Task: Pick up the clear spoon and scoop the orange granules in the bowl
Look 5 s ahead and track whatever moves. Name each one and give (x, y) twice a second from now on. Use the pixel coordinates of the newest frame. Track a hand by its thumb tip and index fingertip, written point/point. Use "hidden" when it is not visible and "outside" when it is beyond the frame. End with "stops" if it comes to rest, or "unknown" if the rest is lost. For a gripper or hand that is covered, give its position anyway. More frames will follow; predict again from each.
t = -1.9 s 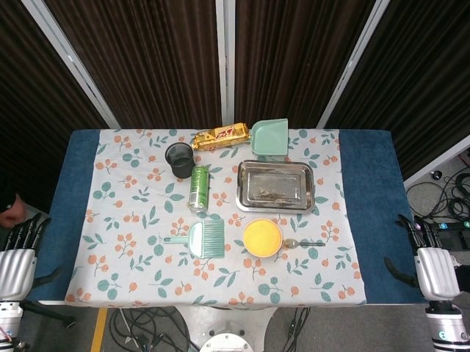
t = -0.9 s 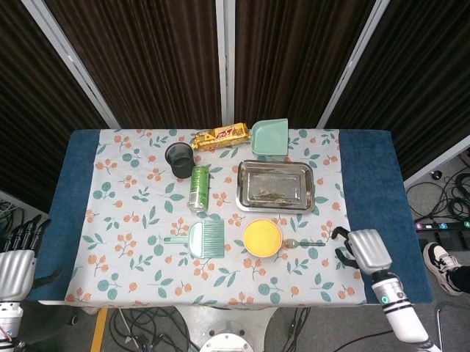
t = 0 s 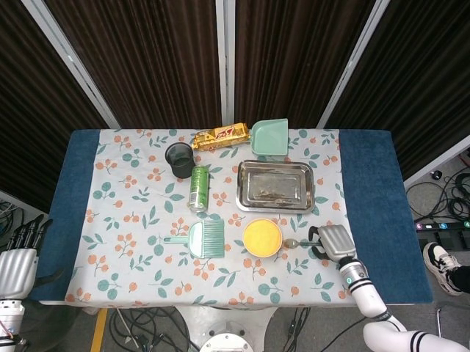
clear plastic spoon: (303, 243) (303, 243) (305, 243) (305, 236) (285, 230) (268, 232) (264, 233) (264, 232) (264, 232) (268, 227) (272, 223)
right robot hand: (313, 247)/(310, 240) (309, 246)/(307, 241) (311, 244)/(308, 240) (313, 236)/(309, 232) (294, 229)/(289, 225) (277, 231)/(272, 225) (274, 232)/(267, 223) (272, 230)/(268, 225) (272, 230)/(268, 225) (274, 224)/(270, 220) (275, 223)/(269, 217)

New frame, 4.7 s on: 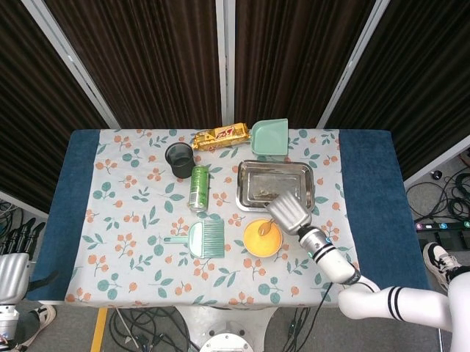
clear plastic spoon: (270, 223) (272, 223) (266, 229) (265, 230) (261, 231) (260, 236) (265, 230) (267, 230) (270, 227) (263, 231) (260, 235)
right robot hand: (276, 221)/(271, 216) (275, 224)/(268, 218) (268, 229)/(259, 221) (266, 229)/(257, 221) (263, 229)/(254, 221) (262, 233)/(252, 226) (271, 227)/(262, 219) (270, 227)/(261, 219) (272, 226)/(263, 216) (264, 229)/(253, 222) (260, 232)/(249, 227)

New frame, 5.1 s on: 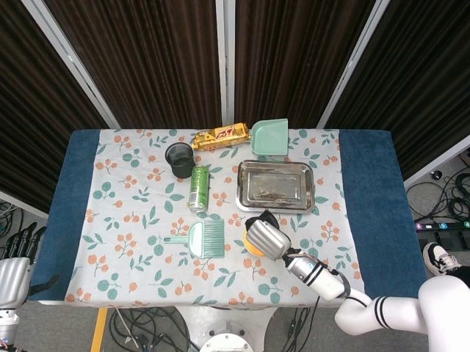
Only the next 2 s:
clear plastic spoon: (260, 235) (267, 219) (278, 192) (282, 175) (286, 174)
right robot hand: (260, 232)/(248, 228) (269, 219)/(259, 212) (285, 195)/(279, 183) (286, 191)/(282, 174) (288, 195)/(286, 172)

